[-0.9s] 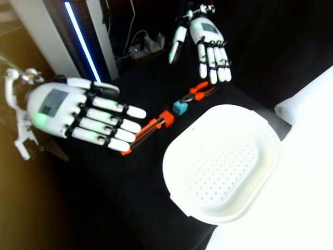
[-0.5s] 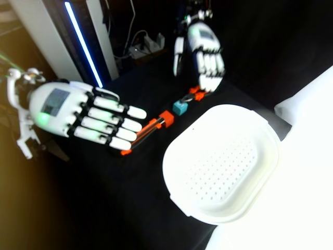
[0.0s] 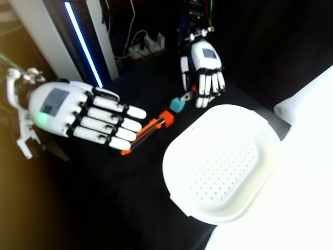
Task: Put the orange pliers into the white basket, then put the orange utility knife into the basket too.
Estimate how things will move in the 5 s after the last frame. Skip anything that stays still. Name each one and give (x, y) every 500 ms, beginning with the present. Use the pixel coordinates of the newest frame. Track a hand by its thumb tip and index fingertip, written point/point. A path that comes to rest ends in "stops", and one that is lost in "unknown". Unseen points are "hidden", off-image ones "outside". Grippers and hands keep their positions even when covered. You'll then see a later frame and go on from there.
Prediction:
orange pliers: (198, 91) (212, 76) (222, 77) (220, 119) (221, 127) stops
orange and black utility knife: (142, 136) (142, 136) (142, 136) (142, 136) (142, 136) (141, 136) (134, 128) (150, 119) (193, 154) (205, 172) (209, 171)
left robot hand: (119, 99)/(146, 115) (119, 100)/(146, 114) (120, 101)/(147, 114) (120, 104)/(148, 118) (129, 110)/(158, 123) (139, 119)/(161, 130) (136, 115)/(151, 124) (152, 106)/(167, 109) (198, 134)/(215, 138) (192, 108)/(222, 116) (134, 71)/(163, 82)
right robot hand: (186, 90)/(199, 107) (202, 91)/(217, 95) (214, 102)/(229, 101) (200, 125)/(229, 150) (205, 94)/(227, 114) (212, 63)/(220, 66) (212, 55)/(218, 54) (210, 55)/(215, 54) (209, 55)/(215, 55) (210, 54)/(219, 53) (207, 48)/(238, 46)

